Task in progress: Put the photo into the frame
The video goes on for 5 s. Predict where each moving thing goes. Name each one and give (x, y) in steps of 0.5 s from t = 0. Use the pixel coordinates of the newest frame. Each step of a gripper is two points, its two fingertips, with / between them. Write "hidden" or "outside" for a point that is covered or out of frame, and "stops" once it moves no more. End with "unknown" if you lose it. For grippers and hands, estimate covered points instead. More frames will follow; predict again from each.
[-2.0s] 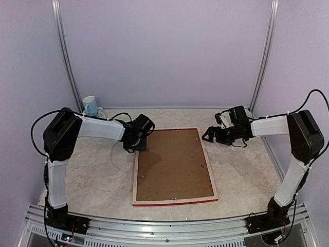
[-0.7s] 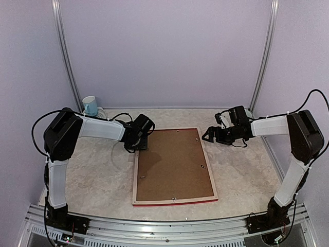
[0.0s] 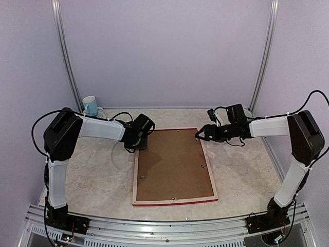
robot's right gripper: (195, 136)/(206, 137) (168, 132)/(176, 133) (166, 143)/(174, 143) stops

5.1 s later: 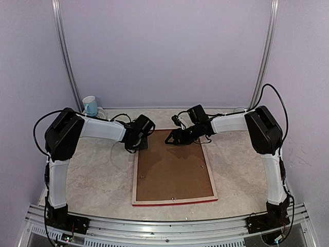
robot's left gripper: (136, 145)/(140, 145) (129, 134)/(142, 133) (127, 137)/(146, 137) (128, 139)/(147, 139) (128, 141)/(147, 140) (128, 141)/(147, 141) (127, 143)/(146, 143) stops
robot's right gripper: (166, 143)/(174, 143) (167, 137)/(179, 136) (192, 125)/(207, 126) (197, 138)/(209, 139) (196, 137)/(206, 138) (198, 138)/(206, 138) (196, 138)/(204, 138) stops

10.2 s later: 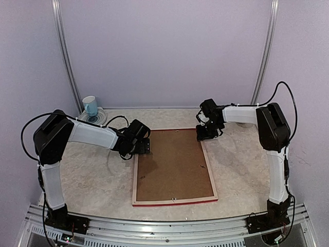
robot's left gripper: (127, 147)/(146, 147) (127, 146)/(146, 146) (125, 144)/(145, 144) (123, 164)/(143, 168) (125, 167)/(144, 172) (118, 160)/(139, 166) (118, 157)/(138, 163) (124, 168)/(142, 177) (126, 171)/(143, 179) (127, 171)/(143, 179) (129, 171)/(144, 178)
robot's right gripper: (198, 139)/(202, 139) (197, 139)/(204, 138) (196, 132)/(210, 130) (200, 140)/(215, 138) (201, 141)/(215, 139) (197, 139)/(212, 137) (198, 137)/(212, 136) (198, 137)/(213, 136) (199, 139)/(213, 138) stops

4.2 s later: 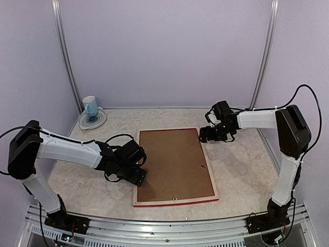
robot's left gripper: (127, 172)/(143, 179) (127, 171)/(143, 178) (129, 171)/(144, 178) (131, 172)/(143, 177) (130, 171)/(141, 176) (129, 168)/(140, 172) (130, 170)/(140, 175) (132, 172)/(141, 176) (132, 172)/(141, 176) (131, 165)/(141, 169) (131, 170)/(140, 174)

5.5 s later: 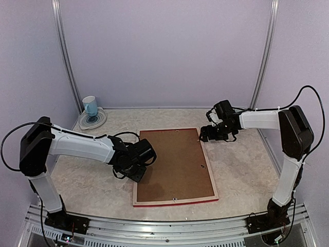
robot's left gripper: (131, 171)/(139, 176) (132, 171)/(140, 176) (133, 172)/(140, 176) (134, 172)/(141, 176) (134, 172)/(139, 175) (133, 171)/(140, 175) (133, 173)/(142, 177) (134, 175)/(141, 177) (134, 175)/(139, 176) (129, 167)/(141, 169) (129, 161)/(143, 163)
robot's right gripper: (200, 138)/(215, 137) (200, 138)/(215, 137) (200, 138)/(215, 137) (201, 138)/(215, 137) (201, 138)/(215, 137) (201, 138)/(215, 137) (201, 138)/(215, 137) (201, 138)/(215, 137) (200, 138)/(215, 137) (201, 139)/(215, 139) (201, 149)/(214, 148)

